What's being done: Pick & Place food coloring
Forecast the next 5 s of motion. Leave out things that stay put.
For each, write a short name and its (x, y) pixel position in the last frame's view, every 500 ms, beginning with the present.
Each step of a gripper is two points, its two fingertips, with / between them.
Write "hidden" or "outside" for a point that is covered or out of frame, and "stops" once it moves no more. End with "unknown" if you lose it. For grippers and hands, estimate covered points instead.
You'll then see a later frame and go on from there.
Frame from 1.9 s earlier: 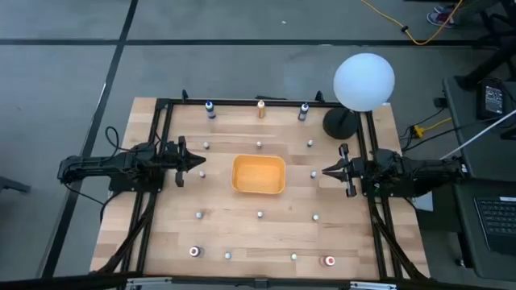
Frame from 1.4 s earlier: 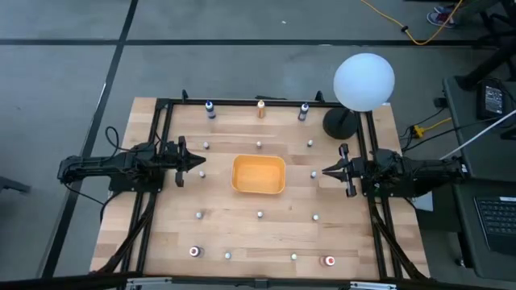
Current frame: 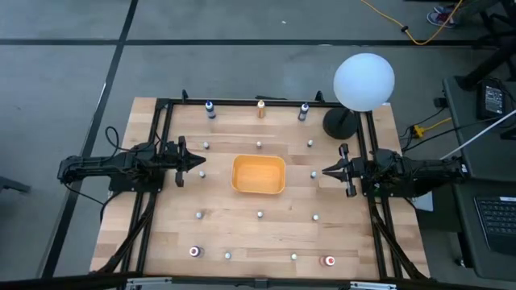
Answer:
robot's left gripper: (206, 159)/(206, 160) (206, 159)/(206, 160) (206, 159)/(206, 160) (206, 159)/(206, 160) (205, 154)/(205, 155) (192, 129)/(192, 129) (182, 98)/(182, 99) (202, 92)/(203, 93) (203, 100)/(204, 102) (204, 101)/(208, 109) (208, 104)/(212, 112)
robot's right gripper: (322, 173)/(322, 171) (322, 173)/(322, 171) (322, 173)/(322, 171) (322, 173)/(322, 171) (322, 171)/(322, 170) (328, 155)/(328, 153) (335, 136)/(335, 135) (326, 125)/(326, 123) stops

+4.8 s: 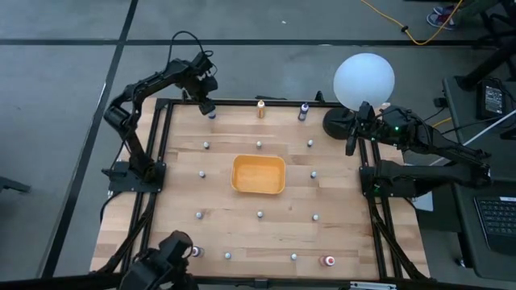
blue food coloring bottle: (210, 110) (210, 110) (210, 110) (212, 106) (220, 118) (228, 131) (236, 146) (244, 163) (244, 167) (244, 169) (244, 171)
robot's left gripper: (206, 102)/(211, 110) (210, 103)/(213, 109) (209, 105)/(212, 108) (213, 100)/(215, 104) (220, 106)/(222, 111) (223, 118)/(225, 124) (237, 140)/(236, 146) (243, 157)/(243, 162) (244, 161)/(244, 166) stops

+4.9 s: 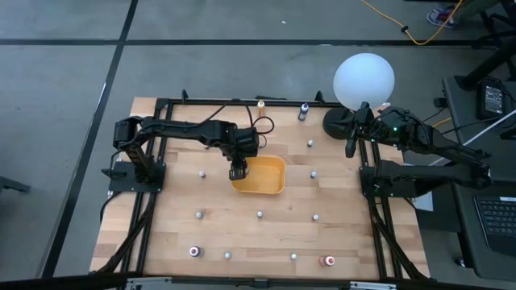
robot's left gripper: (245, 160)/(245, 167) (245, 160)/(245, 167) (246, 155)/(247, 164) (227, 136)/(228, 145) (206, 135)/(209, 143) (203, 136)/(207, 145) (205, 140)/(209, 148) (207, 142)/(209, 148) (207, 142)/(209, 147) (213, 136)/(215, 138) (241, 134)/(241, 137)

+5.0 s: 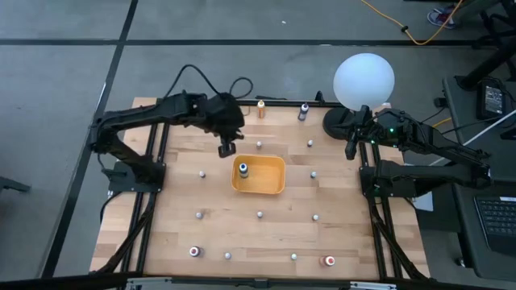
robot's left gripper: (241, 134)/(241, 137) (260, 163)/(259, 167) (270, 167)/(269, 170) (274, 168)/(274, 171) (274, 169)/(274, 172) (274, 169)/(274, 172) (273, 170)/(273, 173) (273, 169)/(273, 173) (273, 168)/(273, 172) (269, 153)/(268, 158) (228, 148)/(228, 153)

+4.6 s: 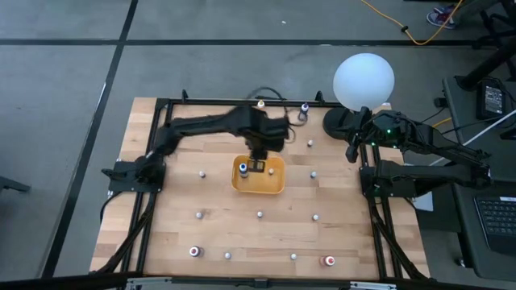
robot's left gripper: (263, 149)/(262, 155) (219, 151)/(219, 156) (195, 163)/(196, 169) (198, 164)/(199, 175) (202, 167)/(203, 177) (203, 170)/(205, 179) (204, 173)/(204, 176) (204, 173)/(204, 176) (207, 171)/(208, 174) (213, 156)/(213, 160) (231, 154)/(231, 158)

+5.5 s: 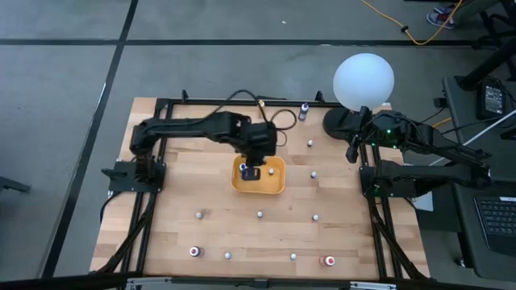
robot's left gripper: (263, 159)/(263, 162) (269, 167)/(268, 170) (272, 169)/(272, 172) (272, 173)/(271, 176) (273, 176)/(273, 179) (272, 178)/(272, 181) (272, 177)/(272, 181) (273, 178)/(272, 182) (271, 176)/(270, 180) (273, 168)/(271, 173) (258, 156)/(257, 161)

